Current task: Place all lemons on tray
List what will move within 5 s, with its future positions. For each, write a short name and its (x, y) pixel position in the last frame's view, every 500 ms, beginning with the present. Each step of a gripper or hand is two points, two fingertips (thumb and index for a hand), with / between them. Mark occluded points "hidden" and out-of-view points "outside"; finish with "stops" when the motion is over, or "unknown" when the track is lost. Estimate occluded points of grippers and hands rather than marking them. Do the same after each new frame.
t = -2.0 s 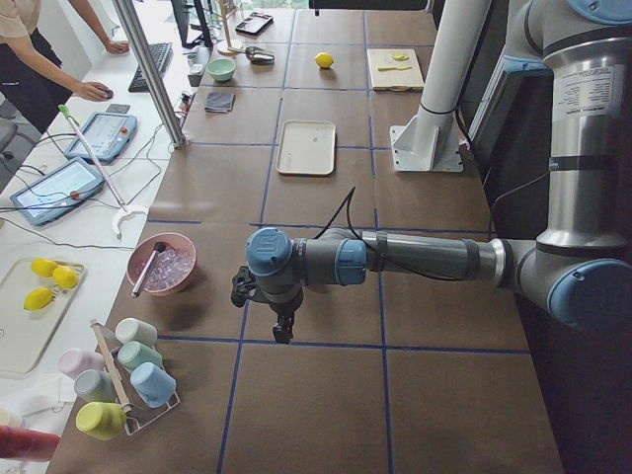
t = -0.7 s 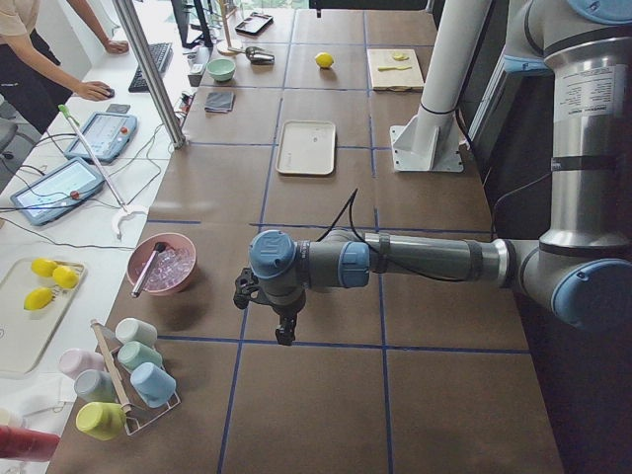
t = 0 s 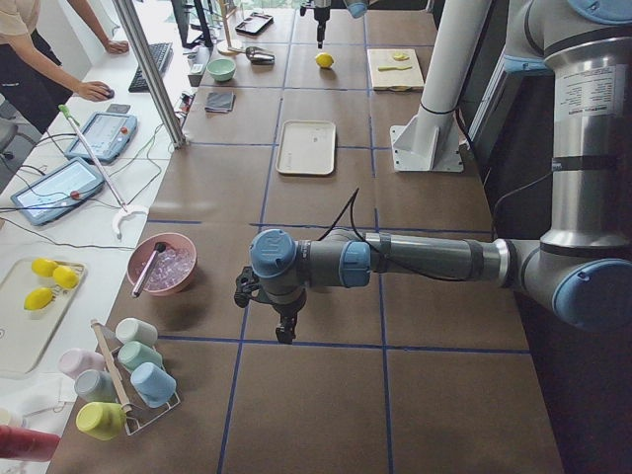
yellow lemon: (324, 60) (324, 60) (322, 61) (320, 61) (318, 63) (315, 84) (312, 105) (309, 126) (309, 129) stops
robot's left gripper: (292, 336)/(300, 302) (292, 336)/(300, 301) (292, 336)/(300, 301) (291, 334)/(300, 300) (291, 332)/(299, 298) (290, 331)/(299, 296) (289, 329)/(298, 295) (288, 326)/(298, 292) (287, 313)/(298, 281) (300, 278)/(305, 249) (311, 274)/(313, 248)
robot's right gripper: (321, 49)/(323, 41) (325, 63)/(327, 54) (326, 68)/(328, 58) (326, 69)/(327, 60) (320, 71)/(322, 64) (312, 91)/(316, 87) (307, 124)/(313, 119) (307, 135)/(313, 129) (309, 136)/(316, 128) (304, 99)/(314, 93) (301, 55)/(308, 52)

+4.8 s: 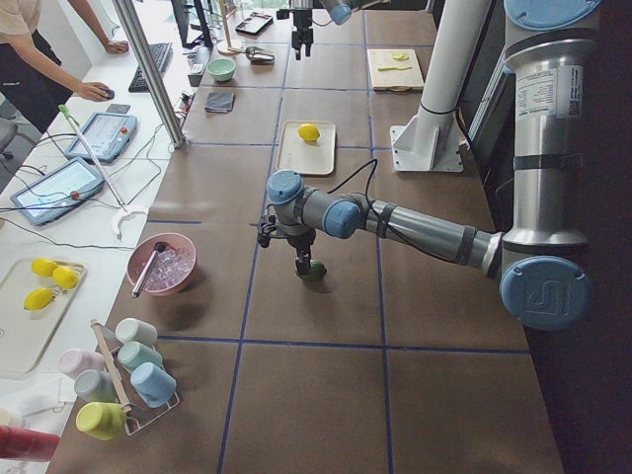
dark green lemon: (313, 271) (313, 271) (313, 271) (312, 265) (307, 234) (304, 205) (307, 181) (309, 157) (311, 151) stops
hand on the left: (103, 87)/(112, 93) (103, 87)/(112, 92) (103, 87)/(112, 92) (104, 85)/(113, 89) (108, 78)/(118, 77) (113, 71)/(123, 67) (121, 69)/(130, 64) (128, 66)/(137, 62) stops
hand on the right: (120, 52)/(129, 48) (120, 52)/(129, 48) (120, 52)/(129, 48) (120, 53)/(130, 49) (122, 54)/(131, 50) (125, 54)/(134, 50) (134, 53)/(143, 49) (143, 53)/(152, 49) stops
robot's left gripper: (308, 273)/(310, 245) (314, 276)/(316, 251) (314, 283)/(317, 259) (314, 284)/(317, 261) (313, 269)/(316, 252) (302, 191)/(302, 175) (305, 160)/(305, 146) (313, 159)/(313, 146) (314, 159)/(313, 145) (311, 159)/(311, 141) (298, 165)/(297, 144)
robot's right gripper: (300, 68)/(309, 65) (302, 52)/(309, 48) (302, 51)/(309, 48) (302, 51)/(309, 48) (302, 51)/(309, 48) (302, 51)/(309, 48) (302, 51)/(309, 48) (303, 51)/(309, 47) (303, 51)/(309, 47) (303, 50)/(309, 47) (298, 38)/(305, 35)

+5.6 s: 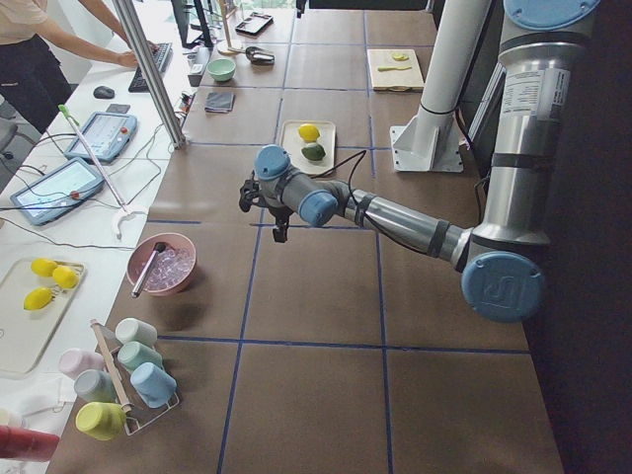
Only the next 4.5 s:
hand on the left: (131, 63)/(140, 59) (117, 75)/(126, 76) (103, 86)/(112, 92) stops
hand on the right: (148, 52)/(158, 48) (135, 54)/(145, 50) (121, 55)/(133, 52) stops
robot's left gripper: (283, 245)/(289, 218) (260, 302)/(275, 272) (259, 315)/(274, 283) (263, 314)/(277, 282) (268, 317)/(281, 285) (271, 320)/(284, 287) (272, 321)/(285, 289) (272, 321)/(285, 289) (272, 321)/(285, 289) (277, 328)/(289, 295)
robot's right gripper: (301, 21)/(303, 17) (309, 13)/(308, 6) (317, 12)/(315, 5) stops

